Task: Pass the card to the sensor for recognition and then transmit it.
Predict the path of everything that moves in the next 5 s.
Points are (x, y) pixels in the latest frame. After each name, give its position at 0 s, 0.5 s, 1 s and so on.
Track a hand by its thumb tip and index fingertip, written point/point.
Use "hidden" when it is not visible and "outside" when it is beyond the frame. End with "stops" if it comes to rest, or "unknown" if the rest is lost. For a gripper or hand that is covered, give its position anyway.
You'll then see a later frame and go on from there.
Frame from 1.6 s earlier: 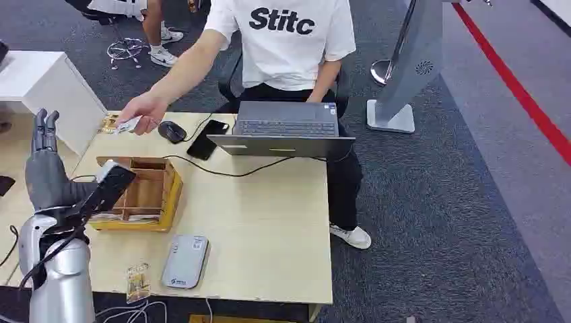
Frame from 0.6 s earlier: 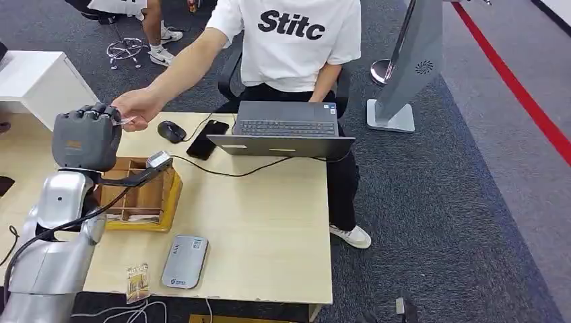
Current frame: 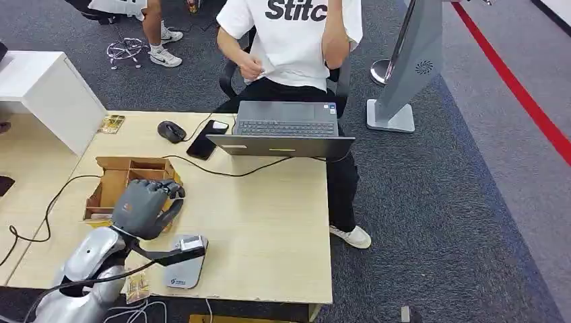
white card: (178, 197) (175, 221) (173, 245) (171, 252) (170, 237) (157, 198) (144, 159) (136, 145) (129, 137) (123, 131) (123, 131)
left robot hand: (180, 200)/(182, 191) (175, 224)/(178, 215) (170, 247)/(173, 239) (167, 254)/(170, 245) (172, 239)/(176, 230) (156, 201)/(158, 192) (139, 164)/(139, 154) (141, 175)/(143, 153) (147, 199)/(152, 161) (149, 221)/(158, 171) (135, 235)/(149, 184)
human hand on the left: (263, 70)/(258, 76) (270, 80)/(265, 87) (277, 91)/(273, 98) (281, 94)/(277, 101) (238, 75)/(228, 80) (195, 107)/(185, 110) (152, 140)/(142, 140) (138, 131)/(129, 134) (131, 113)/(123, 119) (126, 98)/(119, 107) outside
human hand on the right: outside outside outside outside (275, 44)/(270, 41) (280, 69)/(275, 70) (285, 95)/(279, 99) (286, 100)/(280, 105) (286, 99)/(281, 105) (289, 98)/(284, 104) (301, 92)/(298, 100)

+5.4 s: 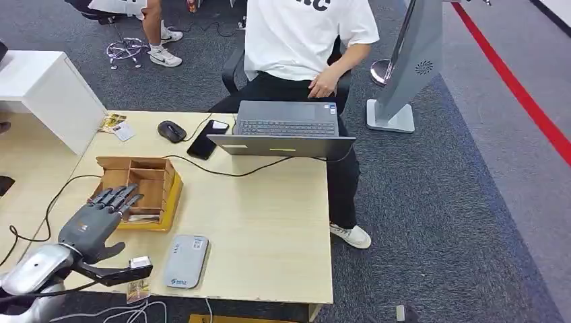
yellow printed card: hidden hidden hidden hidden hidden hidden hidden (130, 147) (133, 136) (133, 132) (145, 126)
left robot hand: (123, 245)/(142, 195) (138, 235)/(153, 187) (149, 242)/(161, 196) (146, 239)/(157, 192) (141, 233)/(148, 187) (136, 206)/(142, 173) (131, 178)/(135, 158) (127, 151)/(128, 143) (126, 140)/(127, 132) (125, 142)/(124, 126) (135, 156)/(122, 113)
human hand on the left: outside outside (255, 3)/(263, 0) (246, 81)/(242, 88) (253, 73)/(251, 81) (231, 86)/(224, 93) (209, 99)/(198, 104) (186, 112)/(171, 115) (146, 128)/(140, 136) (136, 128)/(135, 137) (149, 121)/(144, 128)
human hand on the right: (310, 87)/(309, 96) (308, 90)/(308, 101) (306, 86)/(307, 92) (304, 95)/(307, 101) (310, 82)/(311, 89) (312, 79)/(313, 87) (314, 76)/(315, 84) (316, 73)/(317, 81) (339, 89)/(342, 97) (371, 104)/(378, 108) (371, 105)/(378, 113)

